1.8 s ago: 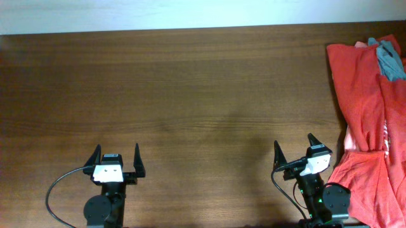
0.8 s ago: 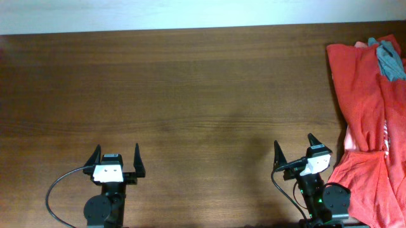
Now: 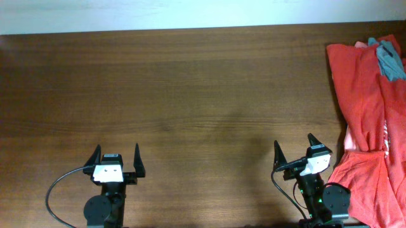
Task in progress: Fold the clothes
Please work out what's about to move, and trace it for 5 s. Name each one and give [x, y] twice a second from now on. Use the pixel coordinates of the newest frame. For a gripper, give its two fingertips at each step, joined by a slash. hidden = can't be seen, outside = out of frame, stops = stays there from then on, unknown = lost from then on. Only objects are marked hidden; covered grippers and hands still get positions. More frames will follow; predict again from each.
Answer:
red soccer T-shirt: [374, 132] [374, 132] [374, 132] [374, 132] [374, 132] [374, 132] [374, 132] [374, 132] [374, 131] [367, 127] [342, 110]
robot's left gripper: [100, 147]/[135, 145] [100, 147]/[135, 145] [100, 147]/[135, 145] [102, 146]/[136, 145] [94, 132]/[132, 131] [104, 125]/[138, 124] [105, 125]/[139, 123] [105, 125]/[139, 124] [105, 125]/[139, 123] [104, 121]/[139, 120] [104, 120]/[139, 119]
robot's right gripper: [276, 142]/[308, 135] [276, 142]/[308, 135] [276, 142]/[308, 135] [276, 142]/[308, 135] [292, 139]/[327, 138] [298, 140]/[331, 146] [322, 156]/[348, 175] [329, 165]/[353, 182] [340, 177]/[340, 177] [318, 156]/[318, 156] [231, 119]/[231, 119]

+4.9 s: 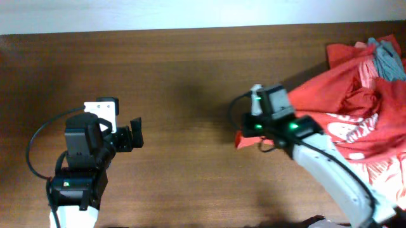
red soccer T-shirt: [346, 111] [330, 107] [320, 111] [320, 111] [320, 111] [306, 104] [253, 96] [200, 87] [189, 85] [187, 90] [181, 94]
robot's left gripper: [104, 120]/[139, 119] [105, 119]/[139, 118] [143, 113]/[173, 119] [203, 126]/[228, 131] [223, 121]/[237, 124] [203, 111]/[203, 111] [98, 91]/[123, 80] [150, 122]/[175, 115] [202, 125]/[224, 126] [204, 154]/[204, 154] [136, 139]/[136, 139]
robot's right gripper: [244, 120]/[245, 120] [205, 98]/[222, 94] [257, 93]/[290, 93] [296, 99]/[333, 105] [298, 106]/[334, 112] [298, 107]/[335, 112] [298, 107]/[335, 113] [298, 108]/[335, 113] stops

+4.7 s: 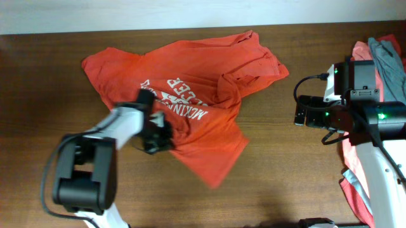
red soccer T-shirt: [186, 94] [178, 94] [178, 95] [178, 95] [178, 96] [168, 96] [162, 97] stops
robot's left gripper: [178, 149]/[178, 149] [141, 149]/[145, 144] [137, 151]/[144, 146] [130, 158]/[140, 151] [147, 151]/[149, 150] [105, 149]/[105, 148] [93, 154]/[93, 153] stops
robot's right gripper: [298, 110]/[335, 114] [298, 111]/[335, 114] [297, 111]/[334, 114] [297, 112]/[334, 115] [297, 112]/[334, 115] [296, 113]/[333, 116] [261, 104]/[283, 105] [242, 109]/[260, 109] [246, 106]/[263, 106] [246, 107]/[260, 107] [250, 106]/[264, 108]

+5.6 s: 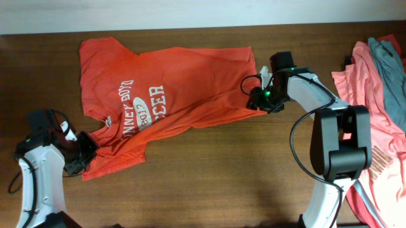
red soccer T-shirt: [161, 97] [161, 97] [180, 98] [219, 146] [190, 59] [189, 65] [196, 93] stops
robot's left gripper: [93, 154]/[94, 153] [96, 152]/[96, 152] [62, 98]/[62, 98] [46, 91]/[46, 91] outside [99, 68]/[99, 68] [120, 146]/[120, 146] [117, 163]/[117, 163] [108, 139]/[108, 139] [112, 109]/[112, 109] [117, 97]/[117, 97]
robot's right gripper: [247, 106]/[259, 108] [255, 110]/[256, 110] [330, 72]/[330, 72] [360, 71]/[360, 71] [309, 21]/[310, 21] [314, 68]/[314, 68] [304, 129]/[304, 129] [311, 152]/[311, 152] [307, 134]/[308, 134] [301, 111]/[301, 111] [296, 99]/[303, 100]

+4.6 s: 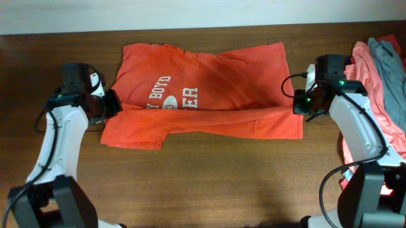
red soccer T-shirt: [199, 95] [199, 94] [199, 94] [200, 93] [202, 92] [202, 92] [202, 92] [202, 92] [207, 100] [205, 111] [205, 111]
robot's left gripper: [115, 107]/[116, 107] [113, 99]/[121, 96] [112, 129]/[131, 120] [119, 143]/[123, 142] [129, 112]/[129, 112] [122, 104]/[139, 97] [125, 118]/[130, 116] [128, 123]/[132, 122] [129, 142]/[133, 140] [123, 155]/[125, 154] [123, 155]/[125, 153]
robot's right gripper: [301, 106]/[301, 106] [292, 100]/[306, 101] [292, 113]/[304, 114] [290, 119]/[302, 121] [290, 119]/[302, 121] [290, 120]/[302, 121] [285, 111]/[296, 113] [282, 118]/[291, 119] [289, 142]/[298, 143] [295, 151]/[304, 153] [279, 118]/[287, 116]

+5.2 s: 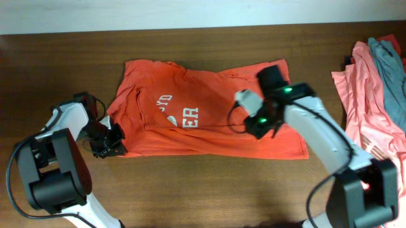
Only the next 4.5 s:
red soccer T-shirt: [205, 111] [205, 111] [205, 111] [205, 111] [204, 111] [203, 112] [202, 118] [200, 126] [198, 132] [198, 132]
robot's left gripper: [123, 155]/[126, 153] [123, 155]/[126, 153] [123, 155]/[126, 153] [123, 155]/[126, 153] [122, 153]/[124, 152] [121, 154]/[123, 152] [118, 159]/[121, 158] [118, 176]/[118, 176] [103, 168]/[116, 161] [91, 97]/[109, 91]
robot's right gripper: [246, 132]/[251, 127] [225, 137]/[229, 130] [227, 134]/[227, 134] [239, 108]/[246, 102] [276, 117]/[285, 115] [281, 132]/[288, 132] [282, 151]/[288, 152] [283, 167]/[292, 169] [285, 150]/[296, 153] [289, 127]/[308, 128]

